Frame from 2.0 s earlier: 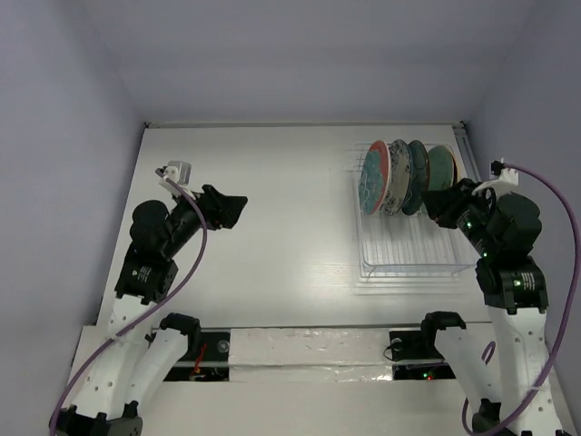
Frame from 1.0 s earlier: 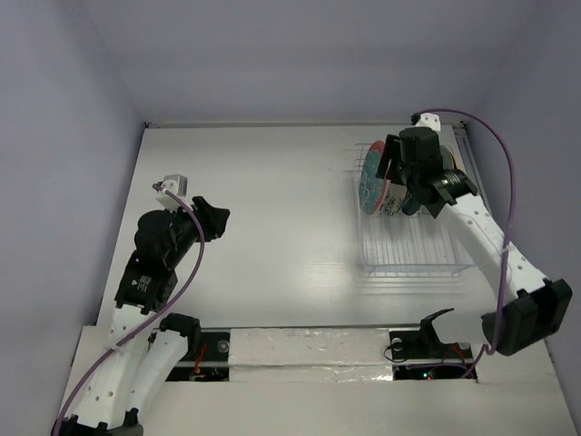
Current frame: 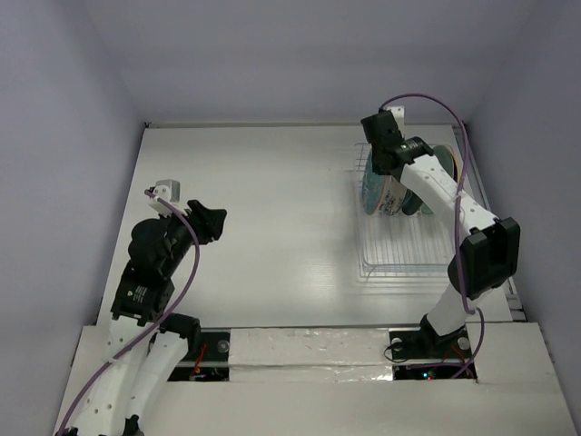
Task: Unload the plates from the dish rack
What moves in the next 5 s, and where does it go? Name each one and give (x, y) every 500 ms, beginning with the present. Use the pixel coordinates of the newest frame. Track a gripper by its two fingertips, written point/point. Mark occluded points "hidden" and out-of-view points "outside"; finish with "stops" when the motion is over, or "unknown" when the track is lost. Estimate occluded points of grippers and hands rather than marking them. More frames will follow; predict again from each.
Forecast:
red plate with teal flower: (377, 178) (363, 155) (273, 170) (271, 200) (274, 208) stops
white plate with blue floral rim: (395, 177) (395, 177) (395, 177) (395, 177) (395, 177) (395, 177) (395, 177) (394, 176) (403, 167) (364, 143) (294, 175)
left gripper: (226, 211)/(224, 214) (226, 211)/(224, 214) (226, 211)/(224, 214) (227, 211)/(225, 214) (228, 210)/(227, 214) (213, 209)/(213, 212) (200, 208)/(200, 212) stops
right gripper: (377, 172)/(382, 173) (369, 151)/(373, 154) (293, 162)/(297, 167) (290, 194)/(294, 198) (299, 203)/(305, 208) (330, 179)/(335, 186) (373, 178)/(385, 183) (393, 177)/(401, 179) (403, 167)/(407, 169) (380, 151)/(383, 160) (312, 179)/(316, 184)

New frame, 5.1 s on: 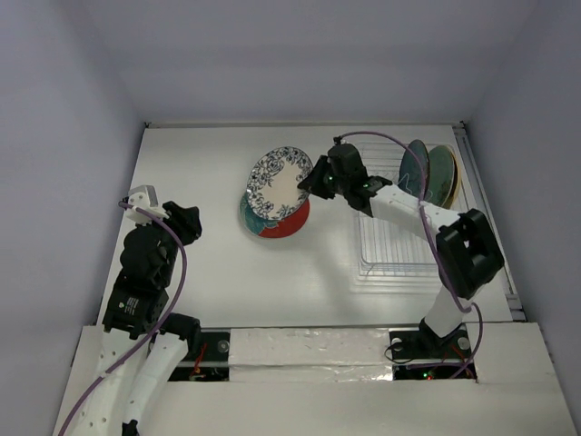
white plate with blue floral rim: (280, 183) (274, 198) (274, 205) stops
dark teal plate: (414, 177) (414, 177) (414, 177) (414, 177) (414, 177) (414, 177) (417, 175) (412, 159) (356, 157) (288, 186) (276, 198)
right gripper: (298, 186)/(302, 190) (292, 201)/(297, 204) (286, 208)/(305, 216) (300, 210)/(317, 215) (355, 187)/(365, 194) (409, 173)/(421, 179) (411, 173)/(417, 176) (416, 168)/(421, 171) (377, 176)/(381, 180) (310, 195)/(315, 199) (294, 205)/(303, 212)

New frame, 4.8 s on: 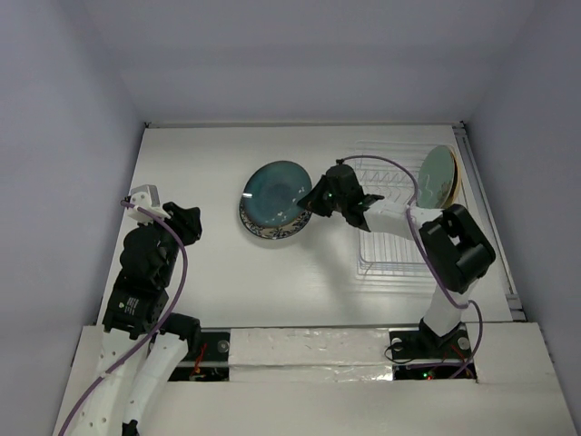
light green plate with flower: (436, 180) (436, 180) (436, 180) hidden (434, 180) (434, 180) (433, 180) (434, 177) (438, 158) (333, 157) (283, 189)
right gripper: (298, 203)/(302, 207) (289, 208)/(305, 218) (295, 218)/(314, 221) (404, 186)/(415, 194) (426, 186)/(437, 193) (432, 186)/(441, 191) (428, 186)/(437, 190) (430, 188)/(435, 191) (439, 182)/(443, 185) (346, 176)/(351, 180) (297, 202)/(303, 206)

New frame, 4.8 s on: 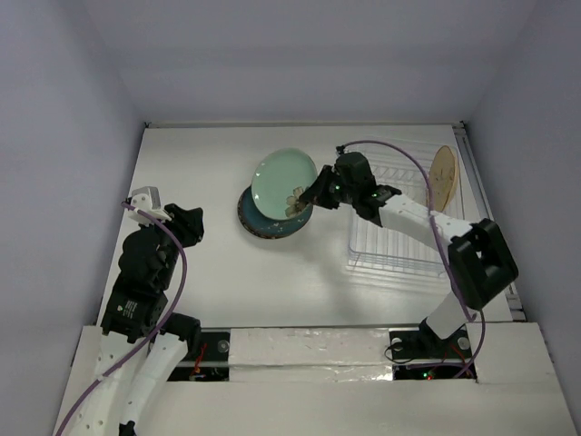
light green plate with flower: (285, 184) (281, 195) (278, 203) stops
tan plate with bird design: (443, 181) (443, 181) (443, 181) (443, 181) (443, 181) (442, 180) (441, 179) (442, 164) (391, 148) (307, 160) (275, 185)
right gripper: (300, 199)/(304, 202) (292, 206)/(302, 213) (290, 216)/(306, 222) (312, 220)/(326, 224) (403, 189)/(417, 195) (426, 180)/(438, 184) (433, 177)/(438, 179) (438, 168)/(442, 172) (399, 156)/(403, 162) (326, 166)/(331, 172) (294, 189)/(299, 193)

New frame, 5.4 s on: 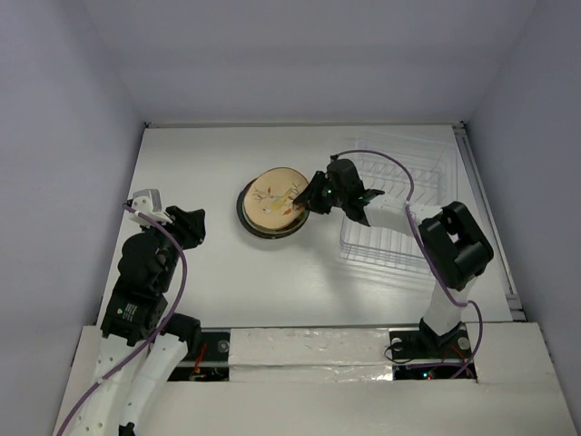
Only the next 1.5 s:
left gripper: (203, 210)/(203, 213) (204, 210)/(204, 213) (206, 210)/(206, 213) (194, 201)/(196, 205)
right gripper: (294, 202)/(299, 205) (288, 204)/(307, 213) (310, 203)/(316, 209) (422, 194)/(422, 199)

